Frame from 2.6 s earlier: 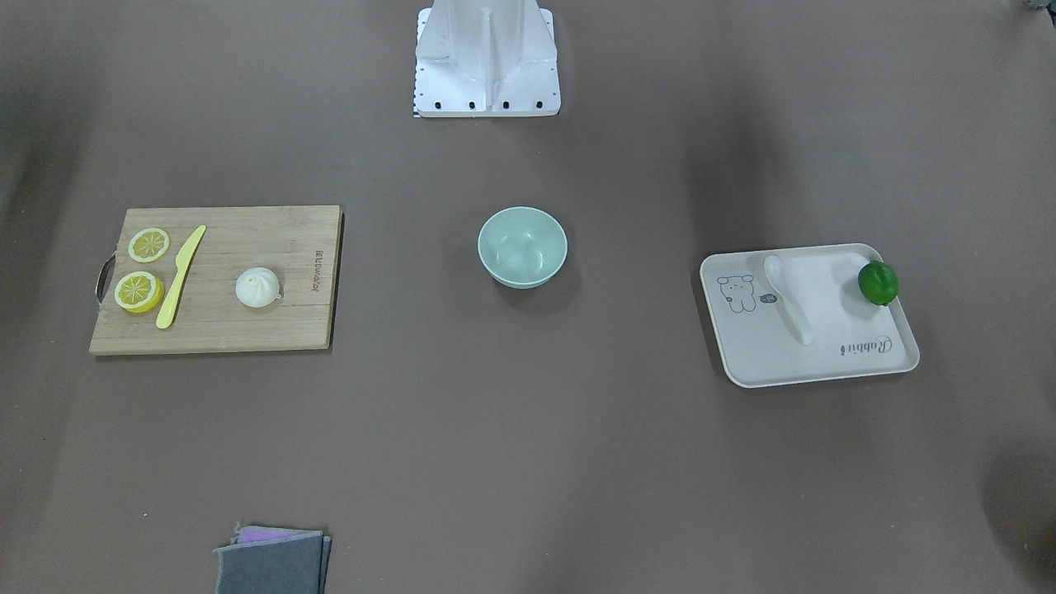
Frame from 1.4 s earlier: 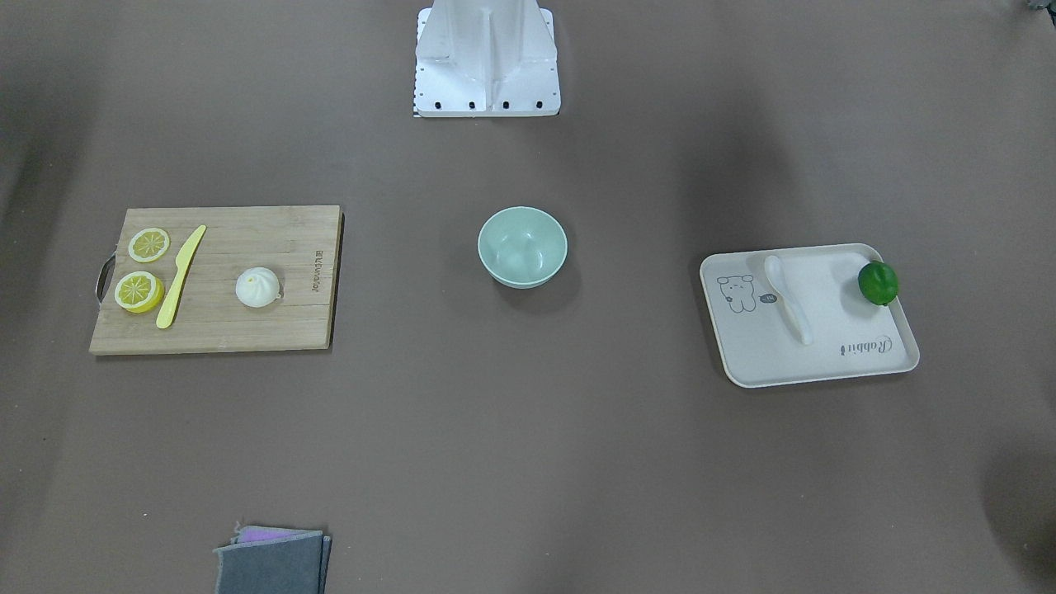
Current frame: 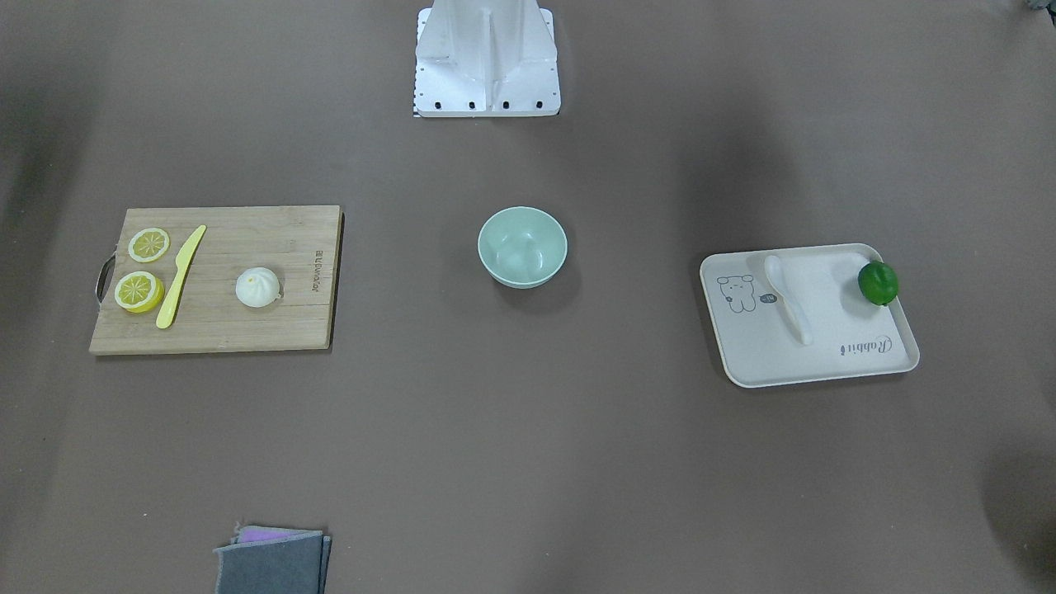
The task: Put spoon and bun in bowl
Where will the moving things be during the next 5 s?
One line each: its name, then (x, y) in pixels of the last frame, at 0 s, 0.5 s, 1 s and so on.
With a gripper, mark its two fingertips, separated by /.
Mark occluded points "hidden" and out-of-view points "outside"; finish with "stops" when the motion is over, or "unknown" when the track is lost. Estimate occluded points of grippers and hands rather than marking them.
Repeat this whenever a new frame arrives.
white spoon: (787, 297) (787, 297) (787, 297) (787, 297) (787, 297) (787, 297) (787, 297) hidden hidden hidden (592, 279)
robot's left gripper: outside outside outside/(1040, 193) (980, 246)/(923, 246) (871, 289)/(822, 296) (830, 296)/(792, 302) (817, 307)/(785, 311) (798, 310)/(794, 311) (761, 318)/(757, 318) (656, 311)/(652, 311) (591, 293)/(587, 293)
robot's right gripper: outside outside outside (23, 256)/outside (127, 266)/(63, 277) (195, 268)/(132, 279) (215, 267)/(152, 278) (215, 266)/(153, 278) (222, 271)/(160, 282) (252, 276)/(191, 286) (266, 273)/(208, 283)

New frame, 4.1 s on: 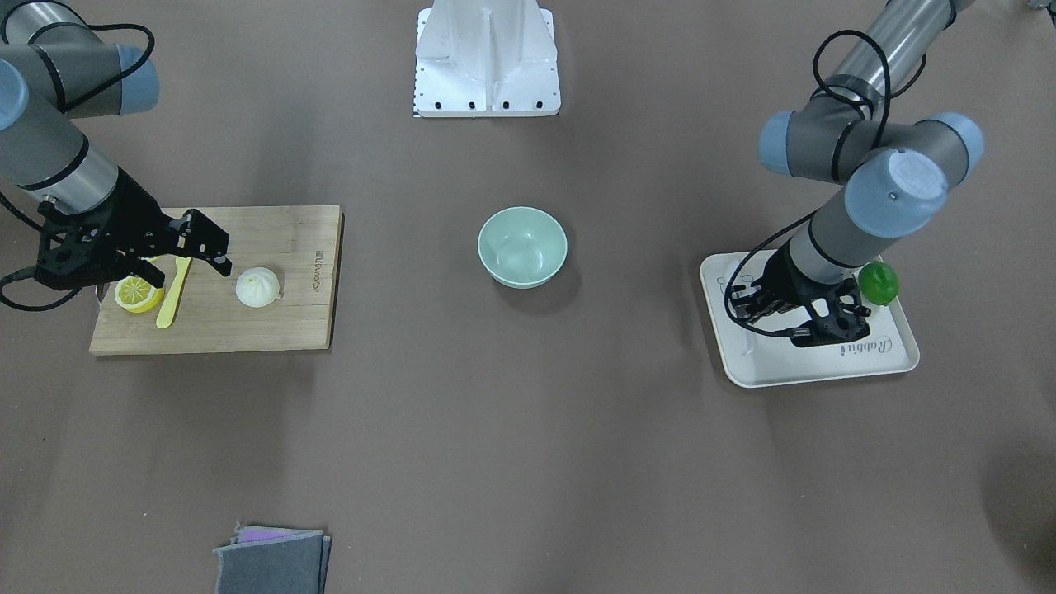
white spoon: hidden hidden (588, 278) (548, 267) (531, 263) stops
white bun: (257, 287) (257, 287) (257, 287) (257, 287) (258, 287) (323, 273) (421, 251) (478, 241) (521, 234) stops
robot's left gripper: (747, 319)/(744, 320) (643, 309)/(640, 309) (582, 290)/(578, 291) (547, 276)/(543, 276) (562, 269)/(521, 271) (614, 260)/(555, 260) (801, 287)/(738, 278) (900, 294)/(835, 284) (908, 292)/(842, 282) (1004, 280)/(933, 270) outside
robot's right gripper: (226, 272)/(164, 283) (256, 275)/(195, 285) (267, 274)/(210, 283) (269, 276)/(222, 284) (262, 279)/(243, 282) (285, 278)/(275, 280) (413, 248)/(405, 250) (514, 226)/(508, 227) (533, 219)/(501, 226) (359, 239)/(293, 253) (12, 269)/outside

